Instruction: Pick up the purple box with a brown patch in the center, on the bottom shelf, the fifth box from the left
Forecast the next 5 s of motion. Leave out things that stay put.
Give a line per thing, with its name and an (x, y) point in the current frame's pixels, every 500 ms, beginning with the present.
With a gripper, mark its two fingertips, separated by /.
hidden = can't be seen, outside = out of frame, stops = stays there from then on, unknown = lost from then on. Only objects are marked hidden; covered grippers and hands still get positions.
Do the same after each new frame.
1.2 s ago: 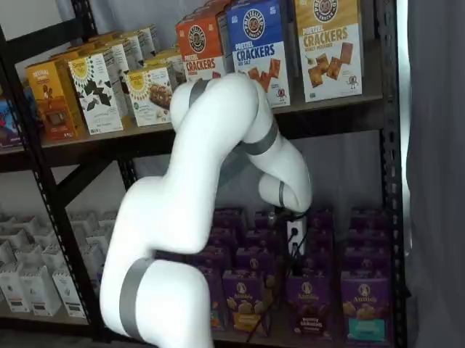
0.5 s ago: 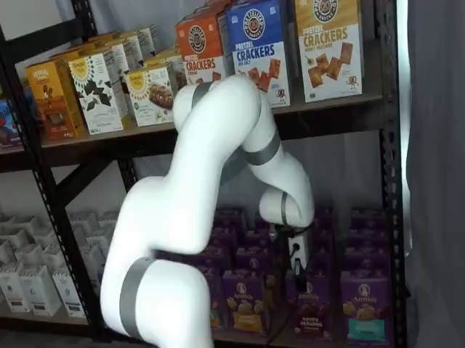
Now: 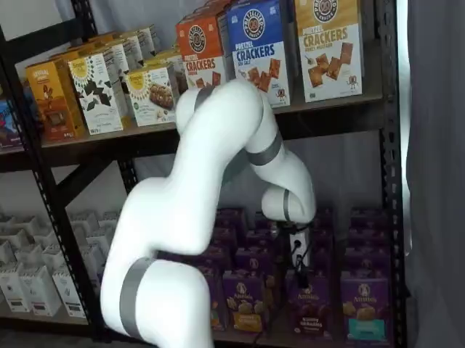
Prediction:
purple box with brown patch: (310, 304) (310, 304) (310, 304) (310, 304) (310, 304) (310, 304) (308, 305) (304, 307) (295, 310) (281, 314) (270, 316)
gripper: (303, 284)/(305, 260) (305, 288)/(307, 264) (306, 292)/(308, 268) (308, 291)/(309, 272) (308, 289)/(309, 276) (308, 288)/(309, 277) (307, 287)/(307, 279) (303, 288)/(303, 280) (296, 292)/(297, 283) (280, 298)/(282, 290) (269, 303)/(271, 295)

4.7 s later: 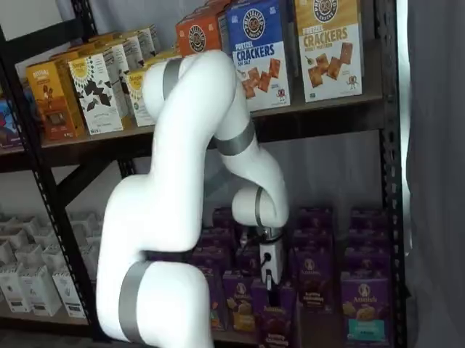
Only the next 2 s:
purple box with brown patch: (275, 315) (266, 317) (256, 318) (245, 314) (238, 310)
gripper: (275, 300)/(277, 292) (265, 304)/(267, 295) (255, 304)/(257, 295) (243, 298)/(246, 289) (235, 287)/(238, 278)

